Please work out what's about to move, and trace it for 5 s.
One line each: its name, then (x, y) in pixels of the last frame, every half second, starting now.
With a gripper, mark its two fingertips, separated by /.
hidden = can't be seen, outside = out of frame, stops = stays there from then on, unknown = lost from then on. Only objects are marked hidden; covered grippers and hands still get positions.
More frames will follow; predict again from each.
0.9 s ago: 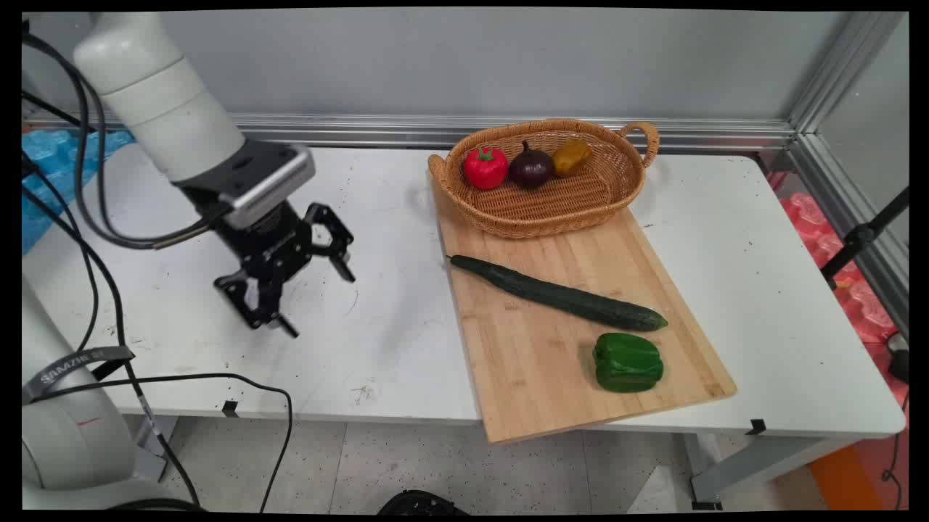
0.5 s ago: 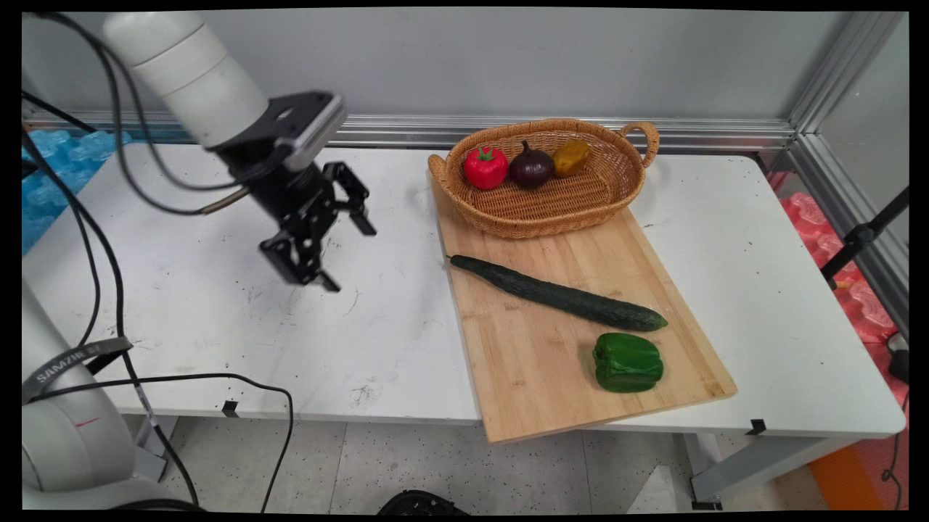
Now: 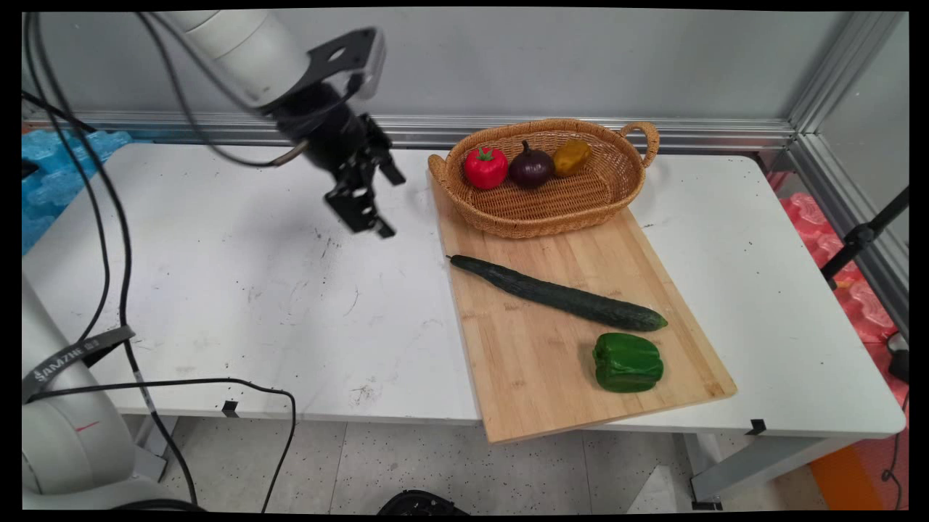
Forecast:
yellow potato: (570, 158) (570, 158) (570, 158) (570, 158) (570, 158) (570, 158) (576, 162) (576, 143) (558, 161) (538, 180) (518, 200)
black robot gripper: (390, 235)/(402, 181) (453, 178)/(450, 157) (511, 153)/(502, 136) (557, 152)/(542, 134) (585, 163)/(566, 143) (599, 172)/(577, 150) (592, 170)/(579, 155) (592, 153)/(579, 139) (568, 176)/(560, 153) (542, 201)/(540, 170) (515, 226)/(520, 187)

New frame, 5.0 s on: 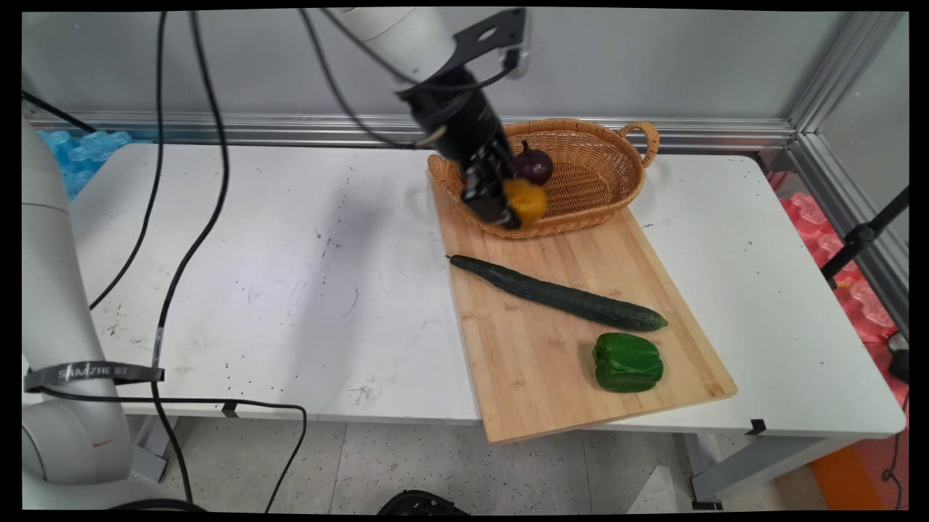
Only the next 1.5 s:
yellow potato: (518, 200) (514, 250) (511, 300) (508, 334)
black robot gripper: (515, 226)/(520, 187) (511, 275)/(517, 236) (508, 324)/(515, 286) (505, 357)/(514, 319)

